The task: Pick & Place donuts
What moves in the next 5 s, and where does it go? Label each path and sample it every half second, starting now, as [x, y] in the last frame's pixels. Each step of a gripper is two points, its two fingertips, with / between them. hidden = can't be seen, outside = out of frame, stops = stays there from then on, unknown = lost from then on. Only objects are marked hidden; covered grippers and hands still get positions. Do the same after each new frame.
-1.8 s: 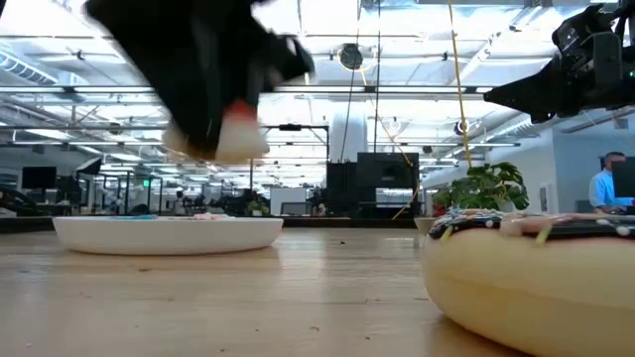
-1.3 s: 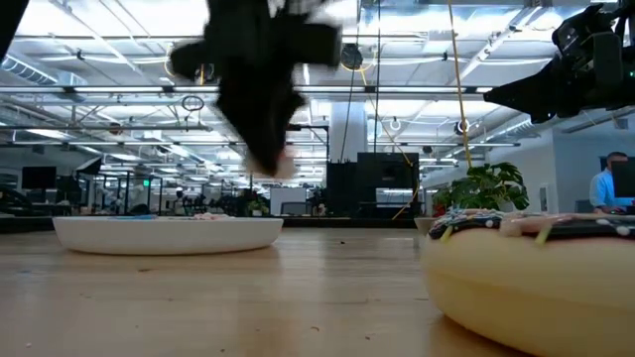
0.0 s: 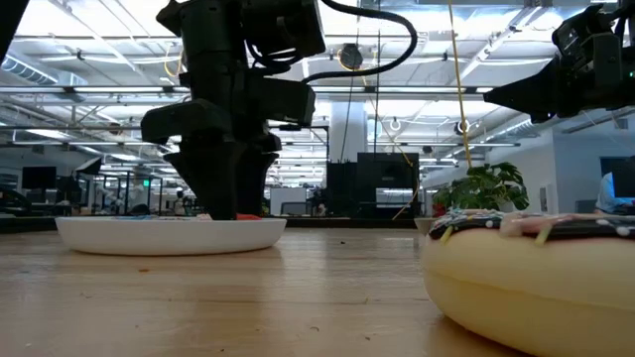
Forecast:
robot's left gripper: [261, 224]/[235, 234] [195, 96]/[177, 100] [175, 59]/[175, 58] [177, 100]/[177, 100] [184, 72]/[184, 72] [183, 55]/[182, 53] [186, 68]/[186, 66] stops
robot's right gripper: [491, 99]/[491, 99] [491, 101]/[491, 101] [491, 106]/[491, 106] [494, 112]/[494, 112] [485, 65]/[485, 65] [554, 0]/[554, 0] outside outside outside outside outside

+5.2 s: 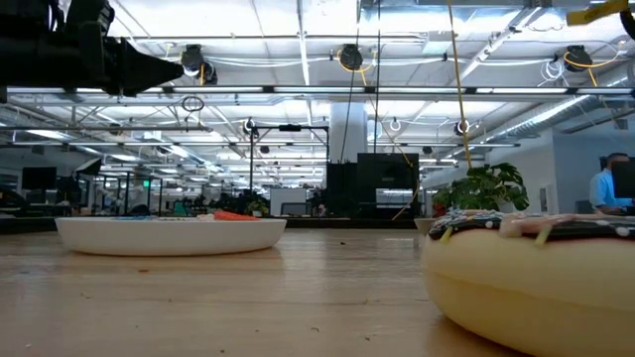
blue frosted donut: hidden hidden hidden [521, 193] [528, 215] [522, 224] hidden hidden hidden hidden hidden
robot's right gripper: outside outside [503, 123]/[503, 123] [515, 183]/[515, 183] [518, 203]/[518, 203] [514, 203]/[513, 202] [511, 178]/[512, 182] [560, 120]/[549, 143] [609, 7]/[574, 42] outside/[612, 60] outside/[591, 130]

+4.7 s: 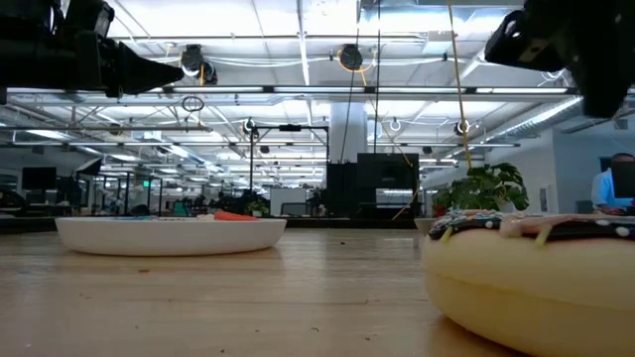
pink frosted donut: hidden hidden hidden hidden hidden hidden [604, 164] [599, 208] [605, 211] [607, 205] [611, 207]
olive green plate: [551, 238] [551, 238] [551, 238] [551, 238] [551, 238] [551, 238] [551, 238] [553, 238] [562, 238] stops
robot's right gripper: outside/[606, 100] outside/[599, 131] outside outside outside outside [580, 166]/[579, 166] [572, 205]/[571, 205] [589, 209]/[569, 206] [589, 184]/[565, 186] [602, 198]/[569, 191]

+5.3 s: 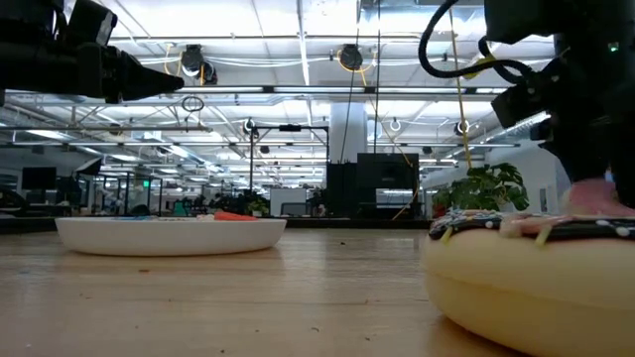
chocolate frosted donut with sprinkles: [566, 283] [566, 283] [566, 283] [566, 283] [566, 283] [567, 282] [569, 280] [571, 278] [554, 271] [490, 125] [513, 187]
robot's right gripper: [608, 193]/[574, 188] [586, 168]/[557, 163] [493, 57]/[473, 83] outside/[498, 24] outside/[477, 18] outside/[458, 24] [547, 91]/[441, 124] [568, 263]/[462, 241] [572, 315]/[487, 291] [474, 115]/[471, 116] [495, 178]/[494, 178]

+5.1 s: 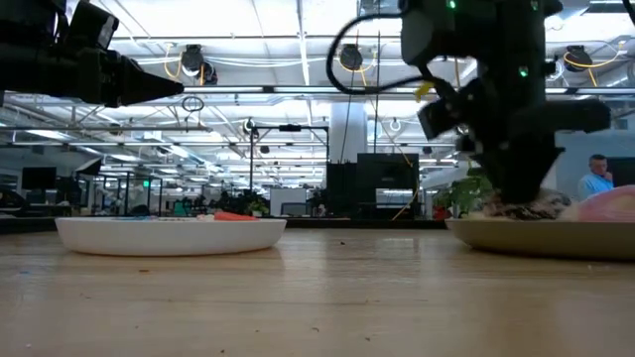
pink frosted donut: [615, 210] [617, 214] [620, 217] [622, 220] stops
robot's left gripper: [187, 87]/[187, 87] [187, 86]/[187, 86] [187, 86]/[187, 86] [187, 86]/[187, 86] [187, 86]/[187, 86] [187, 82]/[187, 82] [187, 67]/[186, 66] [189, 86]/[189, 86] [180, 57]/[180, 57] [172, 100]/[172, 100] [169, 97]/[169, 97]
robot's right gripper: [502, 199]/[501, 199] [485, 198]/[484, 198] [495, 205]/[494, 204] [506, 214]/[500, 212] [520, 191]/[500, 189] [484, 48]/[477, 57] [492, 12]/[492, 12] [517, 30]/[517, 30] [512, 57]/[512, 57] [512, 59]/[512, 59] [506, 79]/[506, 79]

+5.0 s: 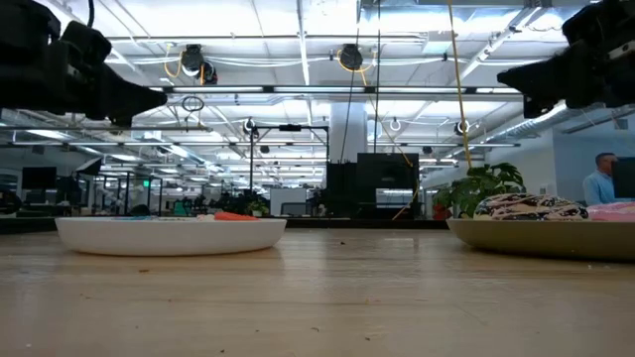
robot's left gripper: [169, 97]/[169, 97] [166, 90]/[166, 90] [169, 104]/[169, 104] [168, 122]/[167, 122] [162, 108]/[161, 108] [170, 117]/[169, 116] stops
robot's right gripper: [506, 79]/[506, 79] [497, 91]/[497, 91] stops

